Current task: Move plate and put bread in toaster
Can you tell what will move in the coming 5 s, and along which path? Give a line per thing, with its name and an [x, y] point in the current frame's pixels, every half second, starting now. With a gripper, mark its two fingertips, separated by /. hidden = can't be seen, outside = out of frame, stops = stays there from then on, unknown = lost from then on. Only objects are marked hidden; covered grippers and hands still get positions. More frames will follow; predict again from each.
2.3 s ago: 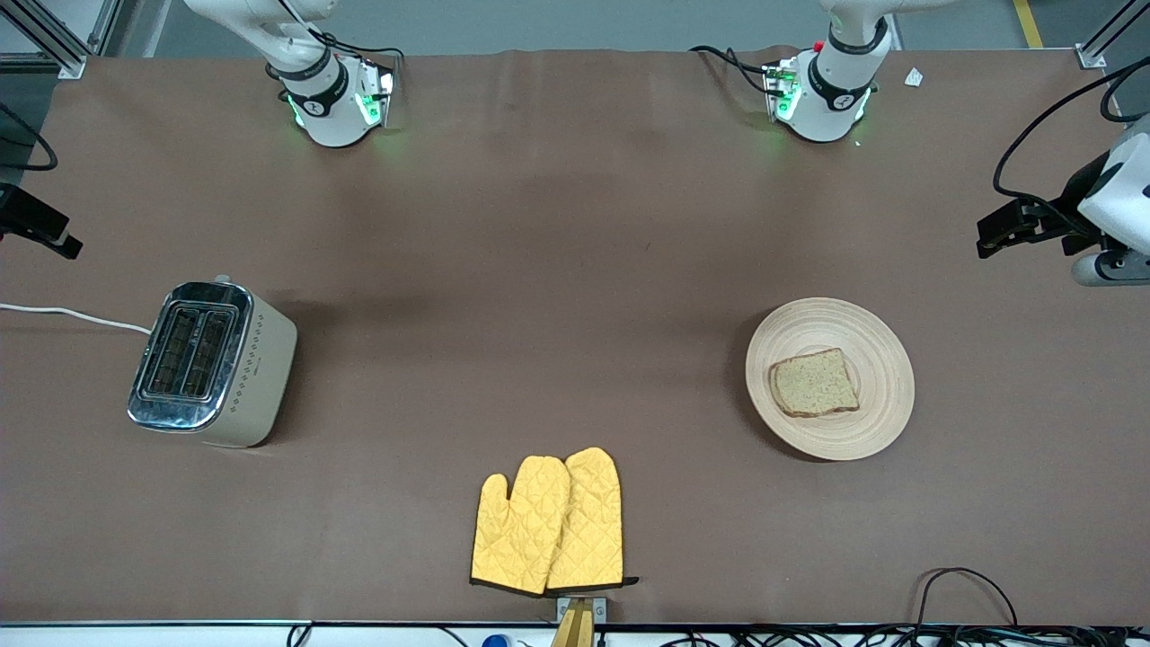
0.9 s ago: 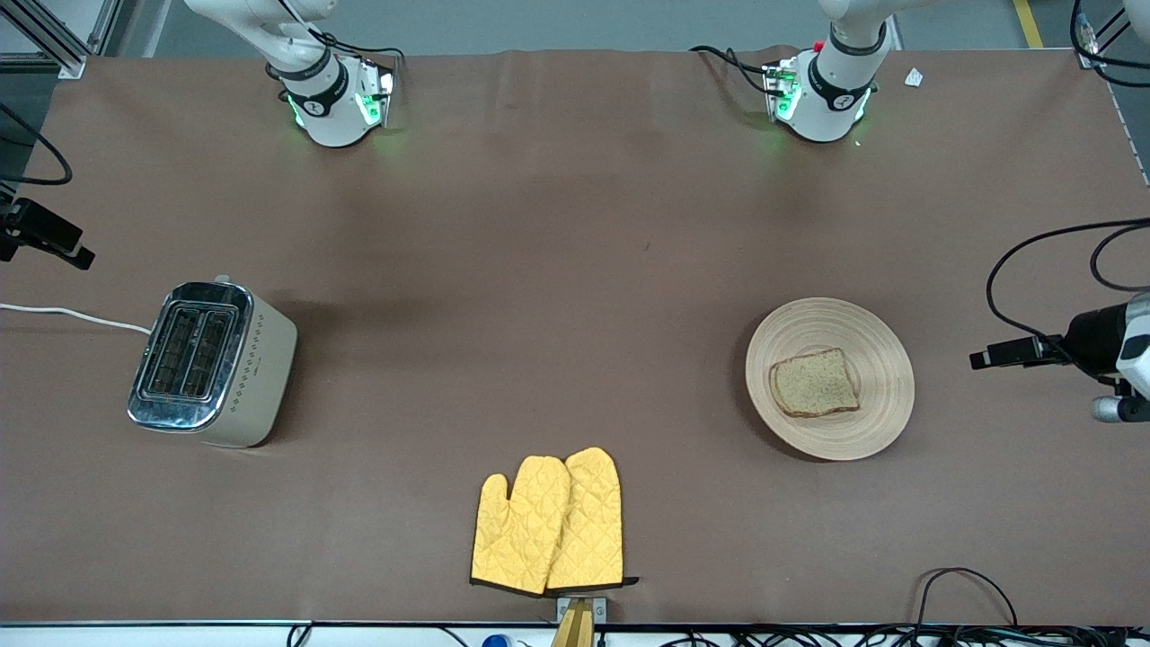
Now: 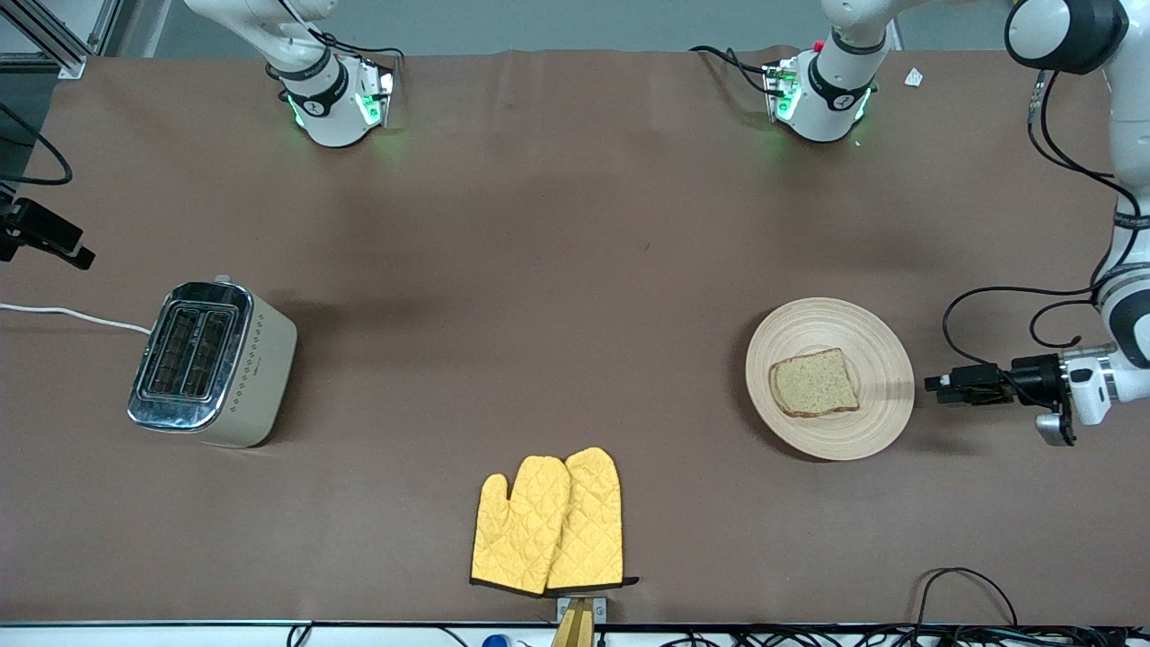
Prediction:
round wooden plate: [830, 379] [830, 379] [827, 378] [797, 376] [738, 382] [643, 384] [574, 361] [557, 338] stops
slice of bread: [814, 383] [814, 383] [811, 383] [779, 382] [721, 387] [627, 388] [559, 366] [543, 344] stops
robot's left gripper: [926, 386]/[938, 398] [904, 392]/[909, 402] [899, 395]/[901, 399] [887, 398]/[888, 400] [824, 409]/[825, 411] [716, 411]/[717, 413] [636, 383]/[638, 384] [624, 357]/[626, 359] [627, 360]/[636, 366] [692, 399]/[710, 411] [806, 403]/[837, 417]
robot's right gripper: [15, 254]/[87, 262] [15, 254]/[87, 262] [15, 254]/[87, 262] [15, 254]/[87, 262] [15, 254]/[87, 262] [15, 254]/[87, 262] [15, 254]/[87, 262] [15, 254]/[87, 262] [29, 248]/[100, 255] [82, 251]/[154, 250] [245, 291]/[305, 287]

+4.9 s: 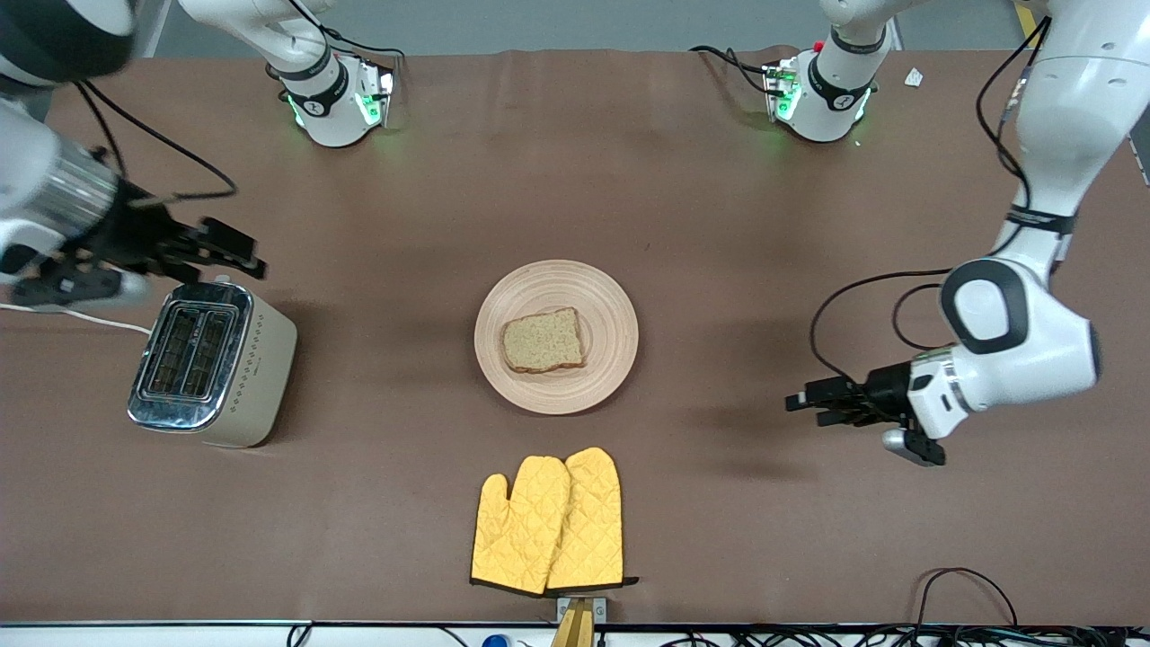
slice of bread: [543, 341] [543, 341] [543, 341] [543, 341] [543, 341] [546, 342] [542, 345] [520, 349] [394, 336] hidden [180, 356]
robot's left gripper: [786, 405]/[815, 420] [863, 388]/[908, 402] [887, 341]/[949, 353] [935, 276]/[1010, 280] [951, 233]/[1027, 235] [942, 227]/[1018, 228] [931, 213]/[1007, 211] stops
robot's right gripper: [202, 279]/[263, 273] [390, 319]/[447, 317] [463, 343]/[512, 344] [488, 346]/[522, 347] [497, 347]/[526, 348] [503, 348]/[522, 349] [512, 348]/[513, 348] [488, 340]/[489, 340] [358, 331]/[359, 331] [203, 333]/[204, 333] [92, 331]/[94, 331]

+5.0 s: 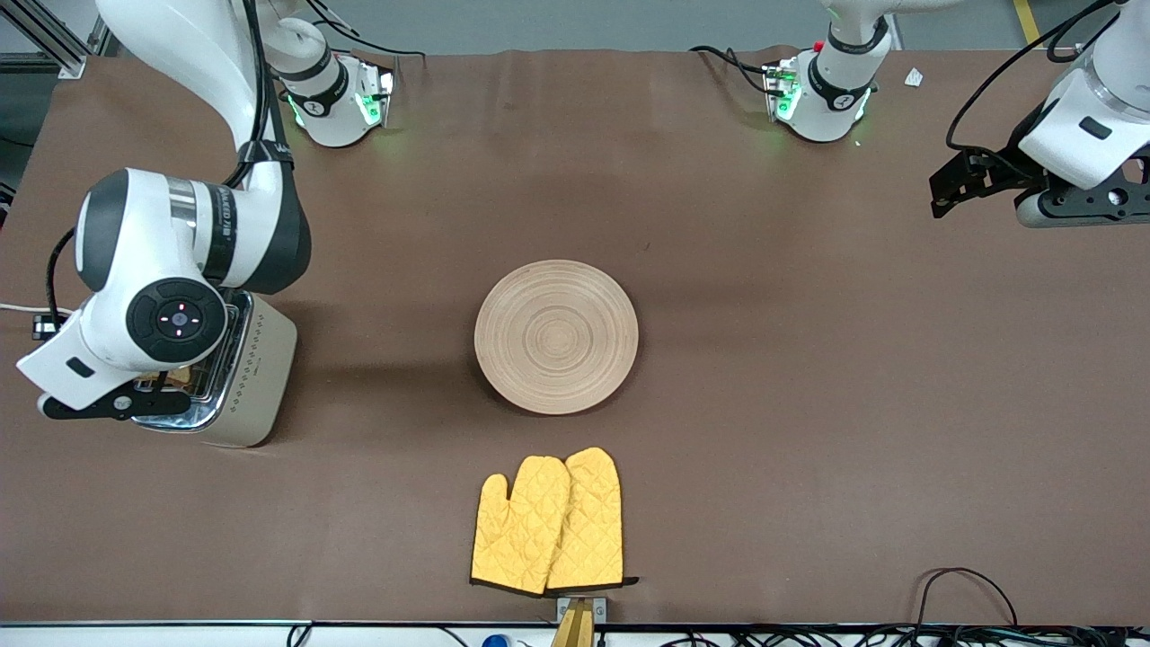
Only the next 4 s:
robot's right gripper: [91, 331]/[93, 331] [107, 335]/[109, 336] [134, 338]/[136, 338] [144, 335]/[146, 336] [152, 333]/[191, 342] [104, 313]/[175, 329] [30, 270]/[104, 273] [20, 230]/[90, 237] [30, 229]/[99, 238]

